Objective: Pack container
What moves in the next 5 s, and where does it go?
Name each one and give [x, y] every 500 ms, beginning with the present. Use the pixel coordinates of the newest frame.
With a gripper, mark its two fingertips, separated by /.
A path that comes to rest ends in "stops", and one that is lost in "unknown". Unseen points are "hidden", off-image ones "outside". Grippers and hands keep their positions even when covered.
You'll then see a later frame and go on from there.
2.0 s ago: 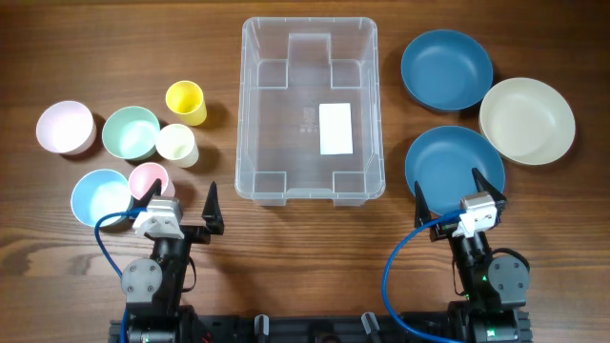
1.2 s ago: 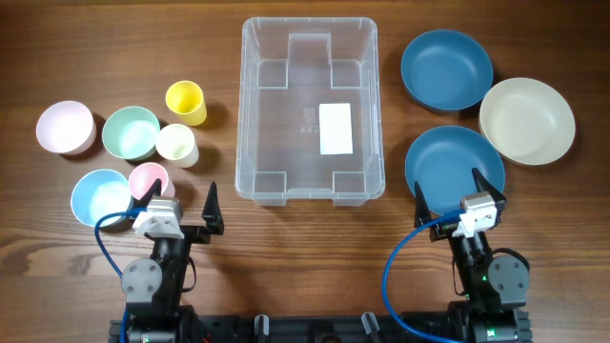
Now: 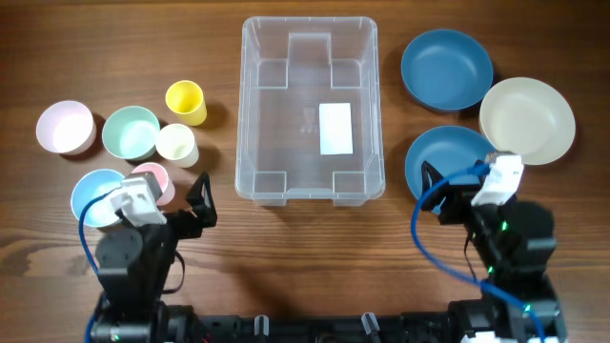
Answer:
dark blue plate: [455, 171] [455, 171] [455, 171] [453, 167] [451, 160] [400, 143] [350, 125] [310, 111] stops
dark blue plate: [446, 70] [446, 70] [446, 70] [446, 70] [446, 70] [446, 70] [446, 70] [446, 70] [446, 70] [444, 70] [432, 71]
left gripper: [151, 173]/[205, 172] [186, 145]/[202, 181] [188, 128]/[202, 166] [189, 121]/[202, 160] stops
right gripper: [425, 162]/[478, 162] [487, 161]/[512, 131] [478, 174]/[497, 150] [477, 180]/[491, 161] [481, 181]/[491, 168] [430, 145]/[437, 131] [378, 109]/[383, 94] [361, 72]/[370, 55] [454, 50]/[480, 26] [426, 81]/[445, 63] [429, 84]/[443, 70]

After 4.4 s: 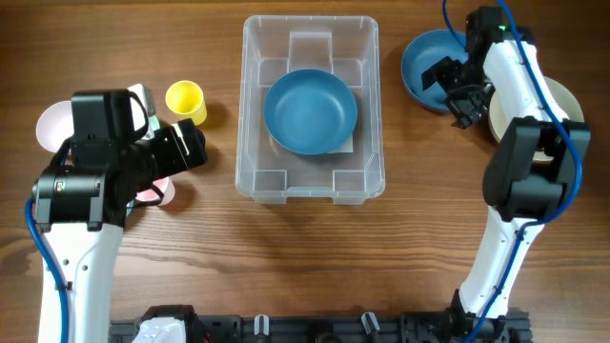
dark blue plate: [446, 70] [435, 71] [423, 72] [388, 43] [333, 70] [310, 105] [312, 109] stops
cream plate: [536, 117] [536, 117] [536, 117] [536, 117] [536, 117] [536, 117] [536, 117] [536, 117] [517, 116] [504, 75] [439, 79]
right gripper: [425, 80]/[446, 62] [428, 84]/[443, 69] [431, 87]/[440, 75] [420, 62]/[427, 48] [365, 68]/[371, 47] [380, 96]/[390, 75] [456, 118]/[475, 101] [519, 137]/[541, 124] [524, 141]/[535, 130] [522, 112]/[534, 100] [470, 104]/[480, 84]

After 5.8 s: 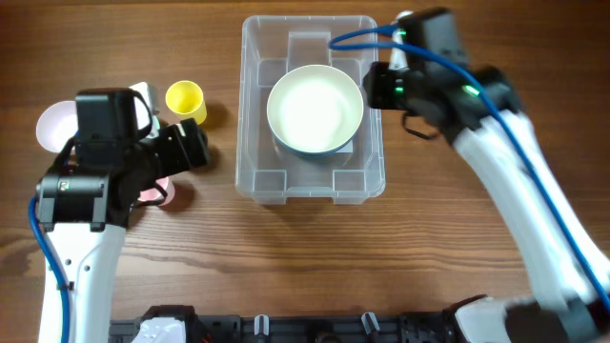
clear plastic bin: [310, 110] [310, 110] [310, 110] [309, 108] [309, 107] [309, 109] [309, 113] [309, 118] [309, 131] stops
dark blue plate: [313, 112] [313, 112] [313, 107] [312, 89] [312, 88] [312, 89] [311, 93] [311, 97] [310, 110] [310, 115] [310, 115]
cream plate: [315, 109] [315, 109] [314, 103] [312, 85] [312, 83] [312, 85] [311, 89] [311, 93] [309, 106] stops
left gripper: [192, 120]/[205, 160] [329, 128]/[320, 162] [336, 147]/[326, 173] [329, 126]/[319, 155] [251, 103]/[252, 137] [151, 83]/[168, 122] [153, 83]/[169, 122] [155, 83]/[171, 122] [160, 82]/[177, 121] [179, 75]/[189, 103] [210, 72]/[214, 98]
right gripper: [368, 101]/[372, 67] [441, 111]/[449, 74] [437, 107]/[444, 73] [436, 111]/[444, 76] [383, 135]/[397, 113] [305, 171]/[328, 170] [305, 183]/[325, 182] [305, 196]/[323, 194] [298, 170]/[314, 172] [414, 106]/[435, 91] [504, 82]/[528, 53]

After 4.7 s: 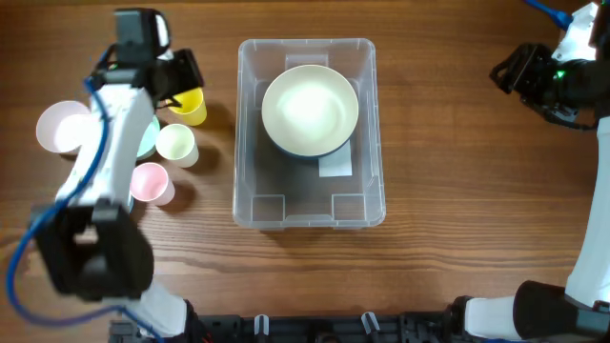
yellow cup: [186, 103] hidden hidden hidden hidden [336, 184] stops
cream cup: [177, 145] [177, 145] [177, 145] [177, 145] [177, 145] [177, 145] [177, 145] [201, 149] [259, 159] [317, 169] [331, 175]
left gripper: [189, 71]/[193, 91] [224, 72]/[227, 103] [260, 72]/[260, 114] [297, 109]/[293, 140] [334, 154]/[326, 169] [337, 161]/[321, 170] [247, 147]/[234, 156] [217, 144]/[205, 152] [278, 157]/[266, 164] [339, 170]/[326, 176] [286, 169]/[273, 178]
right gripper: [494, 78]/[518, 50] [511, 84]/[536, 54] [528, 89]/[554, 58] [531, 91]/[558, 60] stops

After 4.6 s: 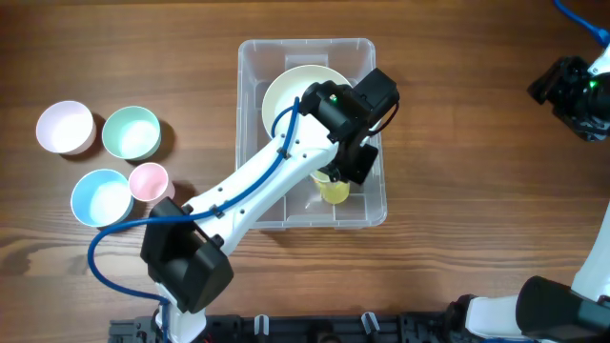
pink cup: [152, 184] [152, 184] [152, 184] [152, 186] [153, 188] [154, 191] hidden [336, 178] stops
mint green bowl: [132, 133] hidden hidden hidden hidden [132, 133] [132, 133] [132, 133] [132, 133] [132, 133] [157, 138]
left gripper: [351, 172]/[338, 178] [270, 168]/[256, 178] [189, 164]/[175, 177] [173, 168]/[160, 181] [174, 175]/[161, 185] [175, 181]/[163, 190] [280, 145]/[274, 175] [343, 171]/[332, 181] [279, 133]/[272, 153] [163, 91]/[167, 116] [187, 136]/[176, 143]

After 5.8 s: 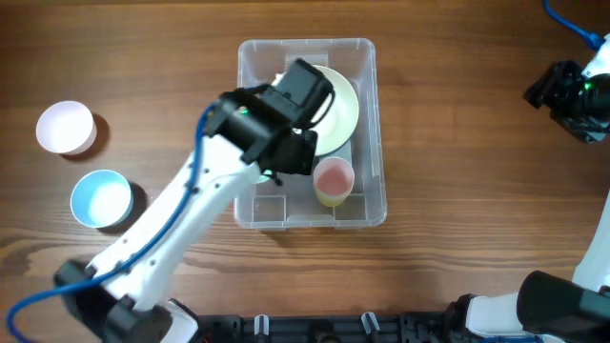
mint green bowl: [257, 156] [268, 171] [279, 187] [281, 190] [281, 190] [281, 190] hidden hidden hidden hidden hidden
light blue bowl: [102, 198] [102, 198] [102, 198] [102, 198] [116, 187] [140, 178] [198, 183] [256, 188] [279, 190] stops
pale pink bowl: [66, 128] [66, 128] [66, 128] [66, 128] [66, 128] [66, 128] [66, 128] [66, 128] [66, 128] [68, 132] [75, 148]
left gripper: [288, 164]/[276, 172] [270, 148]/[260, 169] [251, 132]/[243, 165] [124, 168]/[103, 191] [128, 164]/[111, 179] [146, 152]/[133, 162] [169, 120]/[162, 140] [193, 89]/[191, 119] [158, 94]/[150, 120] [98, 121]/[82, 134] [97, 131]/[87, 140]

